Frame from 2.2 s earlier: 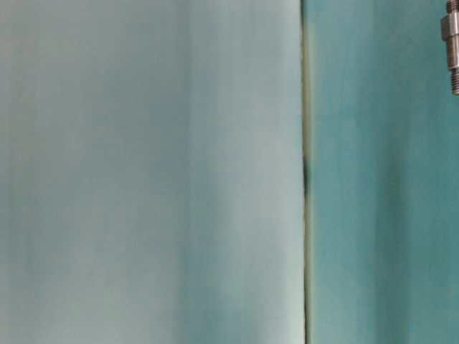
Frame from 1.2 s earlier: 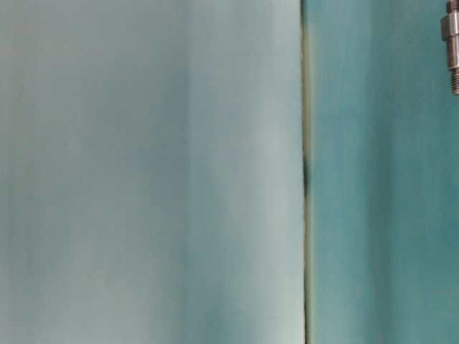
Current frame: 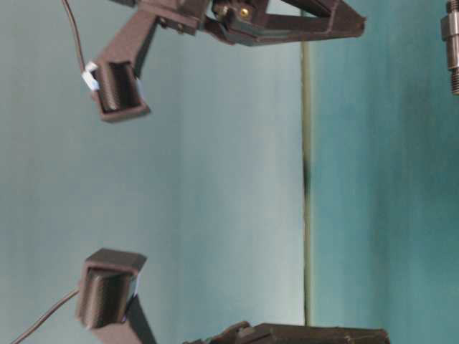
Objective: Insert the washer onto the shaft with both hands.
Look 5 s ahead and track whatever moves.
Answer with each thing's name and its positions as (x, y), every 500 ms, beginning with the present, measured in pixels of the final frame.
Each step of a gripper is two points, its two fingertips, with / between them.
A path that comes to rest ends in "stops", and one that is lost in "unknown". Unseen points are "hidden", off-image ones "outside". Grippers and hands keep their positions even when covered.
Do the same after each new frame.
left gripper: (389, 340)/(384, 335) (400, 340)/(387, 331) (415, 343)/(381, 326) (446, 343)/(412, 323) (458, 343)/(451, 326) (458, 343)/(457, 328) (458, 343)/(458, 328) (458, 343)/(458, 329) (458, 343)/(458, 324) (458, 343)/(458, 320) (458, 342)/(458, 320)
right gripper: (364, 25)/(360, 29) (385, 26)/(369, 37) (411, 23)/(365, 49) (437, 24)/(386, 51) (458, 12)/(418, 40) (458, 15)/(425, 42) (458, 16)/(432, 43) (458, 16)/(439, 42) stops

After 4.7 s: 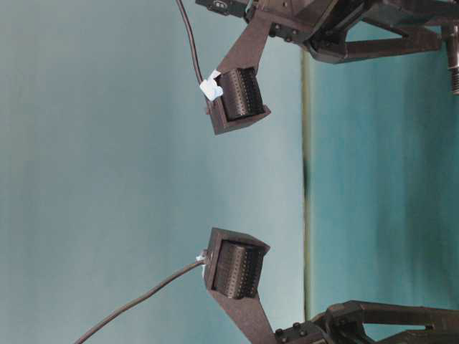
threaded steel shaft: (453, 46) (453, 46) (453, 46) (454, 46) (455, 46) (455, 46) (444, 60) (426, 67) (407, 71) (385, 72) (374, 70)
silver metal washer: hidden hidden hidden hidden hidden hidden (456, 330) (439, 318) (405, 298) (346, 267) (319, 248)
left gripper: (458, 343)/(458, 320) (458, 341)/(458, 320) (458, 330)/(458, 319) (458, 331)/(458, 319) (458, 331)/(458, 320) (458, 333)/(458, 321) (458, 332)/(458, 326) (447, 320)/(441, 312) (416, 299)/(406, 292) (356, 267)/(346, 261) (328, 246)/(319, 242)
right gripper: (458, 16)/(441, 42) (458, 16)/(441, 42) (458, 18)/(452, 38) (458, 22)/(455, 35) (458, 25)/(458, 32) (458, 27)/(458, 33) (458, 40)/(452, 45) (445, 46)/(438, 50) (429, 51)/(421, 54) (410, 52)/(403, 54) (402, 50)/(394, 53)

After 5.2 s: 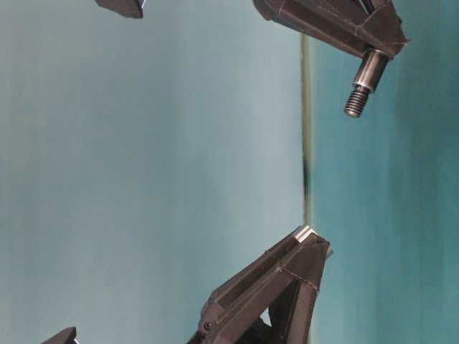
threaded steel shaft: (372, 68) (399, 68) (406, 78) (404, 88) (401, 99) (400, 102) (398, 103) (393, 107) (389, 110) (390, 113) (387, 118)
silver metal washer: (314, 242) (342, 228) (349, 194) (349, 176) (353, 164) (360, 154) (367, 150) (370, 143) (371, 138) (373, 135) (379, 125)
left gripper: (323, 239)/(315, 236) (352, 225)/(344, 223) (360, 189)/(350, 188) (359, 170)/(349, 170) (363, 158)/(353, 159) (371, 148)/(361, 149) (378, 143)/(368, 144) (381, 136)/(371, 137) (382, 131)/(372, 133) (384, 127)/(374, 130) (391, 115)/(380, 119)
right gripper: (402, 49)/(393, 52) (430, 47)/(421, 51) (437, 59)/(428, 62) (436, 69)/(426, 72) (434, 81)/(424, 84) (433, 84)/(423, 87) (430, 86)/(420, 89) (425, 90)/(415, 94) (421, 93)/(411, 97) (422, 97)/(412, 101) (418, 102)/(408, 105)

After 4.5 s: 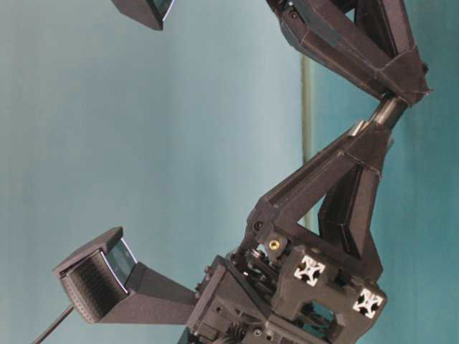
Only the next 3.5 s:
silver metal washer: (373, 135) (379, 125) (385, 117) (389, 114) (389, 114) (386, 117) (389, 117) (392, 116)
left gripper: (384, 127)/(374, 130) (391, 115)/(380, 119) (397, 106)/(385, 111) (402, 102)/(389, 108) (404, 102)/(382, 110) (400, 121)/(363, 130) (374, 215)/(341, 206) (352, 291)/(322, 268)

